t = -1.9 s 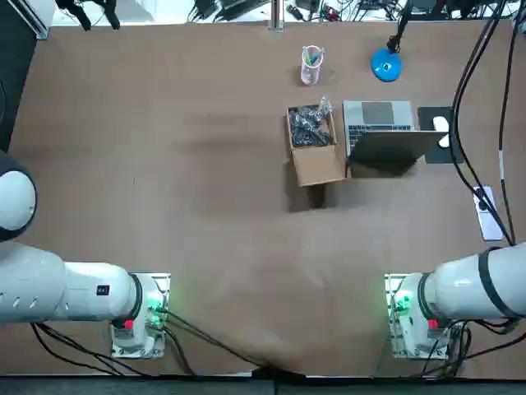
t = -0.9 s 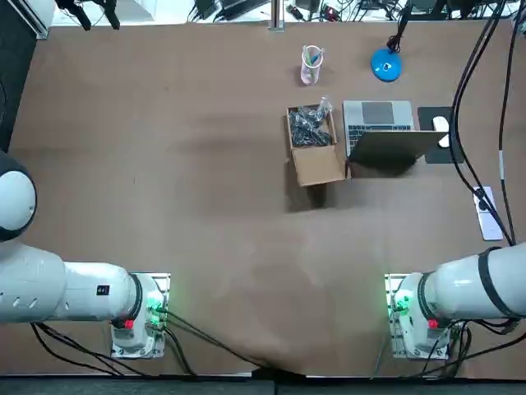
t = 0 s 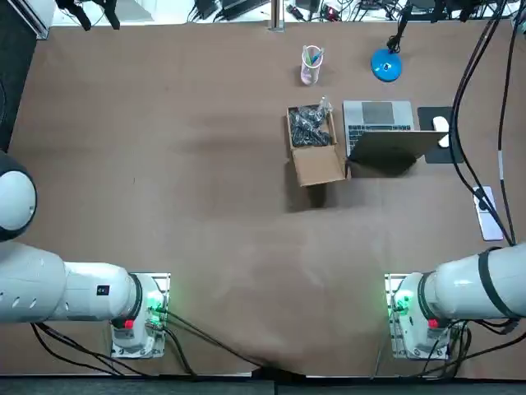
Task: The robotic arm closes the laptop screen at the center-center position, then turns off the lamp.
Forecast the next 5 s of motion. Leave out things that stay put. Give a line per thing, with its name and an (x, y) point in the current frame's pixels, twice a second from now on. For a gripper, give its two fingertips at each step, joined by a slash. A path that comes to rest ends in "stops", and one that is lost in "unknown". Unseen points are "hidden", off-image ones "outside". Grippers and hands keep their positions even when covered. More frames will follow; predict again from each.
right gripper: (432, 20)/(463, 21) (433, 40)/(464, 39) (432, 89)/(461, 87) (430, 121)/(454, 118) (428, 130)/(440, 129) (417, 142)/(422, 142) (408, 148)/(413, 148) (405, 146)/(410, 147) (403, 138)/(407, 138) (399, 126)/(403, 126) (393, 108)/(398, 108)

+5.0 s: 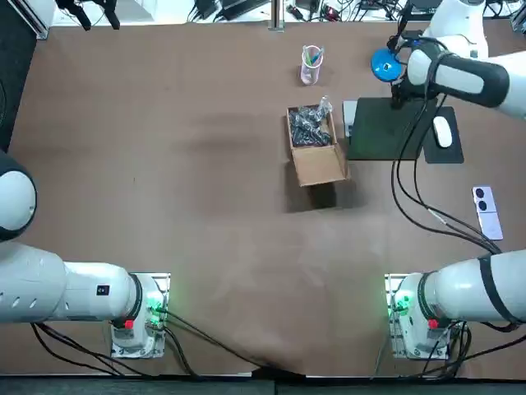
right gripper: (393, 108)/(398, 108) (387, 106)/(392, 106) (381, 103)/(386, 103) (381, 100)/(385, 100) (381, 96)/(385, 96) (381, 87)/(386, 87) (382, 71)/(386, 71) (379, 62)/(383, 62) stops

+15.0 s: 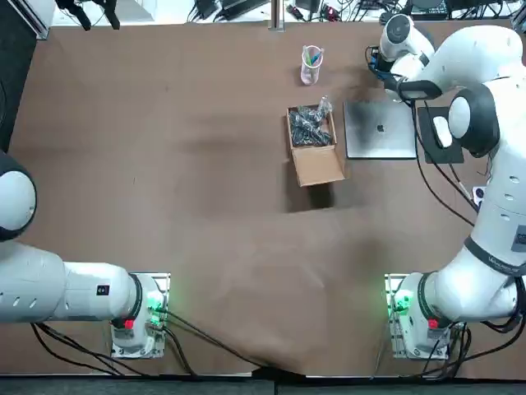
right gripper: (387, 68)/(391, 68) (387, 68)/(391, 68) (389, 63)/(393, 63) (388, 58)/(392, 58) (385, 54)/(390, 54) (386, 49)/(394, 49) (390, 46)/(407, 44) (398, 43)/(423, 38) (417, 35)/(445, 31) (434, 32)/(464, 29) (440, 33)/(471, 32)

